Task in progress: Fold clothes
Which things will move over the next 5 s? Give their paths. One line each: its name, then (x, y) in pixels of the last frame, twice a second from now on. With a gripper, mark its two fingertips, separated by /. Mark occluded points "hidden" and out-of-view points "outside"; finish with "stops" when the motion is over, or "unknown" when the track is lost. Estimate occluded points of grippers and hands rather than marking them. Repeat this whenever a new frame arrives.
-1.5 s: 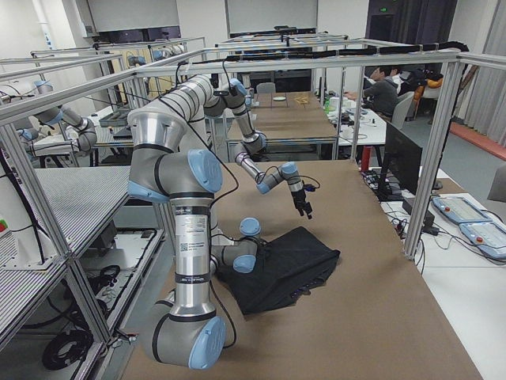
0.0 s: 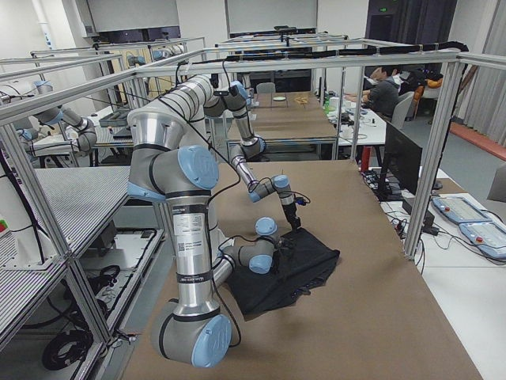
black garment: (279, 268) (279, 268) (298, 259) (316, 250) (318, 251) stops
left gripper: (276, 274)/(276, 268) (276, 274)/(276, 268) (278, 273)/(278, 267) (280, 271)/(280, 266) (284, 265)/(283, 259) (288, 259)/(287, 253) (286, 256)/(286, 250) (277, 258)/(280, 253) (270, 260)/(275, 256) stops
right gripper: (296, 232)/(299, 226) (296, 228)/(298, 226) (321, 221)/(323, 220) (347, 215)/(348, 213) (352, 215)/(353, 211) (357, 214)/(359, 209) (361, 213)/(362, 207) stops

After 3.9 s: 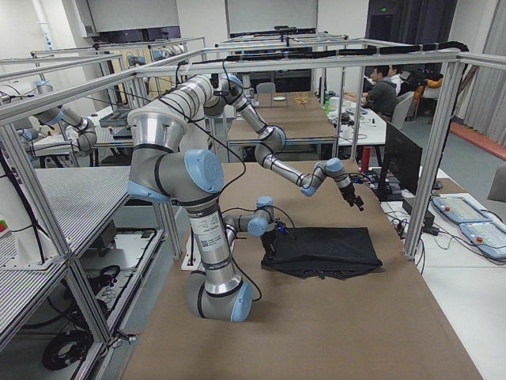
black garment: (322, 252) (322, 252) (322, 252) (322, 252) (313, 255) (307, 257) stops
left gripper: (270, 260)/(275, 256) (270, 259)/(274, 256) (270, 259)/(273, 257) (270, 259)/(272, 257) (258, 262)/(260, 260) (252, 263)/(256, 261) (253, 264)/(259, 261) (249, 266)/(259, 261) (243, 268)/(259, 261) (243, 270)/(260, 264) (245, 273)/(260, 268)

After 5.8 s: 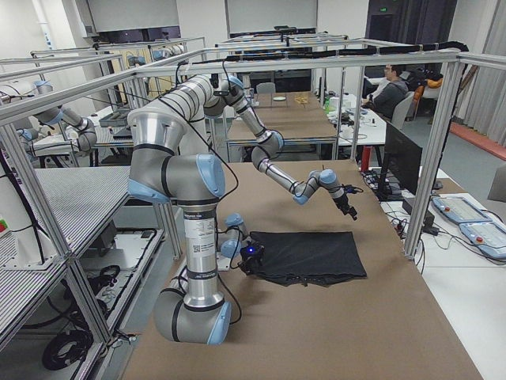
left gripper: (248, 275)/(259, 271) (249, 275)/(257, 272) (250, 275)/(255, 273) (250, 274)/(254, 273) (250, 271)/(254, 270) (251, 269)/(254, 267) (251, 267)/(254, 265) (251, 265)/(254, 264) (251, 264)/(254, 262) (251, 263)/(254, 261) (264, 254)/(267, 252)
right gripper: (355, 220)/(357, 214) (355, 220)/(357, 214) (355, 220)/(357, 214) (352, 219)/(352, 214) (345, 218)/(341, 213) (339, 216)/(331, 213) (300, 215)/(291, 215) (278, 225)/(270, 224) (261, 231)/(255, 230) (257, 229)/(253, 229) (266, 218)/(264, 218)

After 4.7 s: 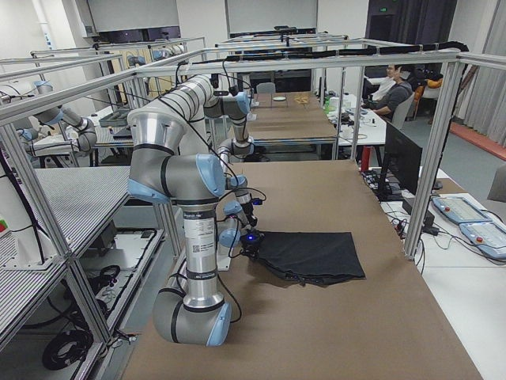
black garment: (307, 256) (315, 255) (323, 254) (329, 255) (334, 256) (338, 257) stops
left gripper: (251, 262)/(254, 260) (272, 250)/(275, 248) (301, 247)/(305, 246) (323, 250)/(326, 247) (341, 255)/(343, 251) (357, 261)/(359, 255) (363, 269)/(364, 262) (366, 275)/(367, 267) (367, 283)/(369, 275) (368, 291)/(369, 284) (387, 314)/(389, 305)
right gripper: (255, 229)/(253, 229) (273, 214)/(270, 214) (308, 211)/(306, 211) (331, 212)/(330, 210) (347, 215)/(348, 211) (361, 219)/(363, 212) (348, 225)/(350, 219) (348, 232)/(350, 226) (356, 233)/(358, 226) (369, 229)/(370, 221) (366, 210)/(368, 203)

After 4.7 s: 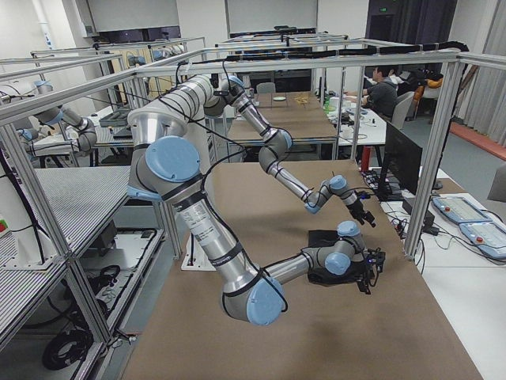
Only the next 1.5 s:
left gripper: (368, 294)/(369, 287) (397, 323)/(399, 315) (426, 352)/(429, 343) (440, 378)/(446, 378)
right gripper: (373, 227)/(375, 219) (363, 200)/(364, 194) (352, 174)/(353, 170) (331, 161)/(334, 158)

